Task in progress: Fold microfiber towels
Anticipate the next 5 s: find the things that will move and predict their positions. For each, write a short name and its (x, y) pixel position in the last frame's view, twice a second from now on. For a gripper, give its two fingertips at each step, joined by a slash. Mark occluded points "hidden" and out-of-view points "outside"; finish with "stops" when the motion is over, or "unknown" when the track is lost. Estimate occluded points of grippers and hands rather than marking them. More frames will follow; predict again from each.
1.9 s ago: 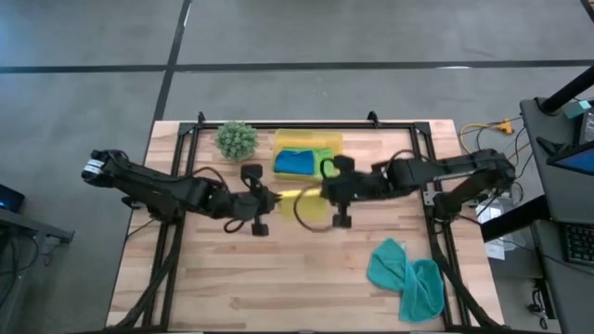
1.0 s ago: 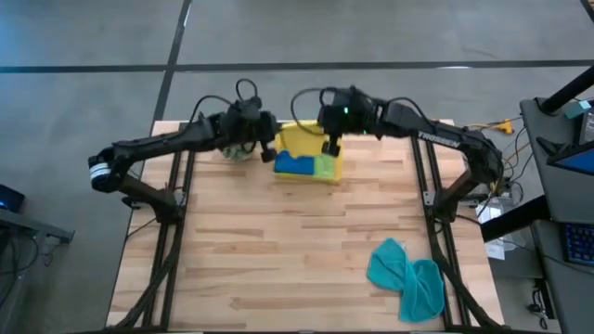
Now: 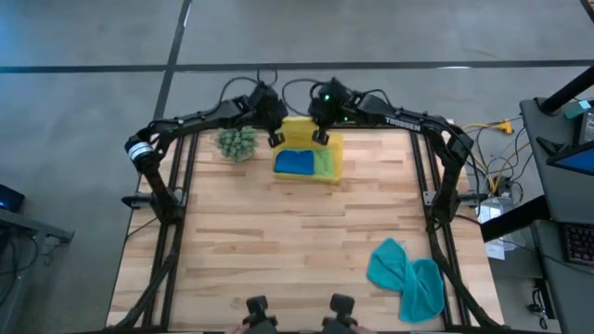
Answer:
yellow towel: (297, 130) (293, 140) (291, 150) (293, 158) (294, 161) (294, 162) (295, 164) (297, 168) (296, 166) (291, 163) (291, 162)
robot's left gripper: (283, 119)/(283, 119) (279, 156)/(279, 156) (279, 166)/(279, 166) (281, 177)/(281, 177) (277, 172)/(278, 178) (289, 174)/(290, 175) (288, 182)/(288, 182) (286, 177)/(286, 177) (287, 179)/(287, 179) (289, 165)/(289, 165) (281, 165)/(281, 165)
robot's right gripper: (313, 118)/(313, 118) (309, 154)/(309, 154) (306, 167)/(306, 167) (308, 174)/(308, 174) (313, 175)/(315, 169) (300, 172)/(301, 170) (306, 183)/(306, 183) (310, 176)/(310, 176) (306, 176)/(306, 176) (302, 160)/(302, 160) (301, 155)/(301, 155)

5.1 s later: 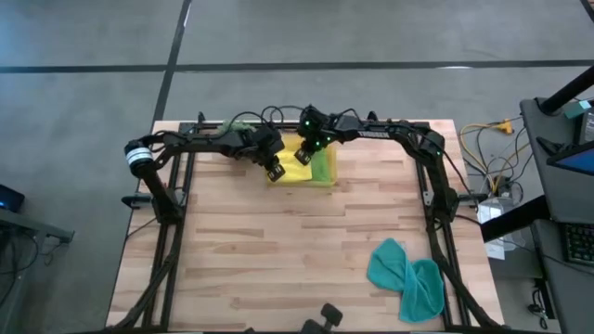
teal towel: (407, 279) (407, 279) (407, 279) (407, 279) (407, 279) (407, 280) (396, 270) (377, 249) (369, 240) (355, 243) (340, 246)
robot's left gripper: (278, 162)/(278, 162) (268, 141)/(268, 141) (251, 166)/(251, 166) (259, 188)/(259, 188) (265, 210)/(265, 210) (270, 215)/(270, 215) (291, 209)/(291, 209) (319, 214)/(318, 220) (331, 202)/(330, 216) (336, 206)/(333, 221) (328, 225)/(320, 239)
robot's right gripper: (301, 150)/(301, 150) (316, 135)/(316, 135) (356, 202)/(356, 202) (383, 236)/(388, 231) (391, 242)/(396, 236) (394, 246)/(397, 242) (374, 240)/(374, 240) (357, 215)/(357, 215) (351, 218)/(351, 218) (339, 231)/(339, 231) (336, 249)/(336, 249)

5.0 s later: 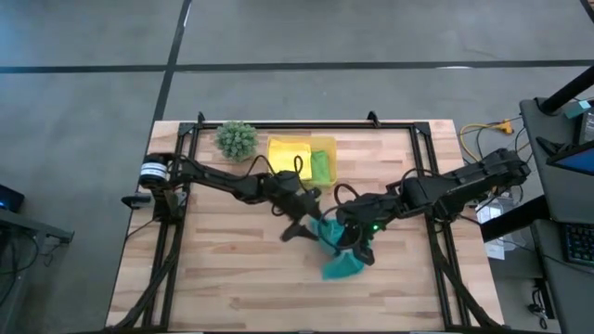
teal towel: (340, 246) (347, 250) (345, 260) (350, 268) (353, 271) (347, 261) (349, 253) (354, 240) (353, 235) (344, 213) (325, 174)
robot's left gripper: (328, 225)/(320, 239) (329, 218)/(324, 232) (340, 231)/(330, 245) (354, 248)/(341, 259) (367, 246)/(352, 258) (359, 250)/(348, 260) (354, 247)/(345, 258) (341, 243)/(336, 254) (330, 243)/(330, 243) (310, 217)/(310, 217) (284, 158)/(284, 158)
robot's right gripper: (336, 249)/(336, 249) (343, 260)/(343, 260) (343, 266)/(343, 266) (354, 273)/(354, 273) (368, 251)/(368, 251) (369, 236)/(369, 236) (368, 223)/(368, 223) (372, 215)/(372, 215) (378, 213)/(378, 213) (376, 203)/(376, 202) (363, 167)/(363, 167)

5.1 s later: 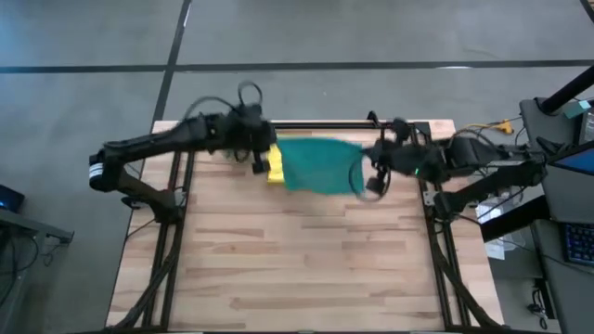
teal towel: (321, 166) (315, 148) (308, 182) (312, 209) (319, 242) (318, 248) (318, 244) (317, 239) (316, 235) stops
robot's left gripper: (279, 144)/(279, 144) (265, 133)/(265, 133) (265, 202)/(265, 202) (272, 239)/(272, 239) (277, 272)/(277, 272) (278, 279)/(278, 279) (276, 262)/(276, 262) (273, 239)/(273, 239) (277, 223)/(277, 223) (278, 214)/(278, 214) (275, 196)/(278, 203)
robot's right gripper: (360, 154)/(360, 154) (355, 149)/(355, 149) (348, 204)/(348, 204) (356, 245)/(356, 245) (362, 280)/(362, 280) (363, 284)/(363, 284) (359, 263)/(359, 263) (354, 242)/(354, 242) (358, 236)/(358, 236) (357, 229)/(357, 229) (354, 221)/(359, 216)

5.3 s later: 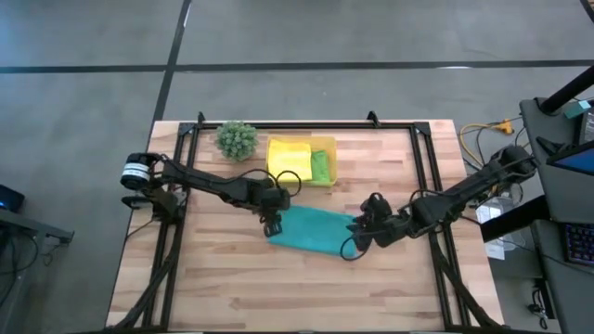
teal towel: (314, 231) (316, 230) (320, 245) (320, 244) (320, 244) (316, 238) (310, 230) (313, 234) stops
robot's left gripper: (278, 206)/(280, 215) (283, 223)/(283, 223) (289, 272)/(289, 272) (302, 251)/(302, 251) (339, 235)/(339, 235) (325, 209)/(325, 209) (312, 222)/(312, 222) (306, 263)/(306, 263) (325, 269)/(325, 269) (301, 278)/(301, 278) (292, 264)/(288, 272)
robot's right gripper: (348, 226)/(353, 220) (339, 243)/(339, 243) (349, 233)/(349, 233) (338, 239)/(338, 239) (339, 271)/(339, 271) (344, 278)/(344, 278) (357, 262)/(357, 262) (359, 265)/(359, 265) (364, 292)/(364, 292) (340, 299)/(340, 299) (330, 266)/(330, 265)

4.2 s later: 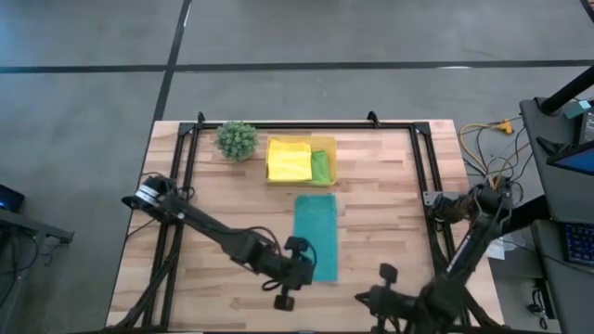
robot's left gripper: (312, 281)/(312, 281) (295, 272)/(294, 274) (290, 261)/(284, 273) (284, 261)/(278, 272) (285, 257)/(284, 268) (287, 261)/(283, 272) (293, 272)/(287, 281) (293, 272)/(287, 282) (289, 268)/(285, 278) (287, 272)/(286, 273) (292, 264)/(292, 264)
robot's right gripper: (356, 298)/(356, 298) (329, 282)/(329, 282) (333, 269)/(332, 262) (345, 280)/(339, 264) (341, 274)/(335, 260) (334, 278)/(329, 266) (334, 283)/(330, 272) (333, 290)/(327, 279) (328, 284)/(323, 274) (327, 278)/(326, 275) (325, 277)/(325, 277)

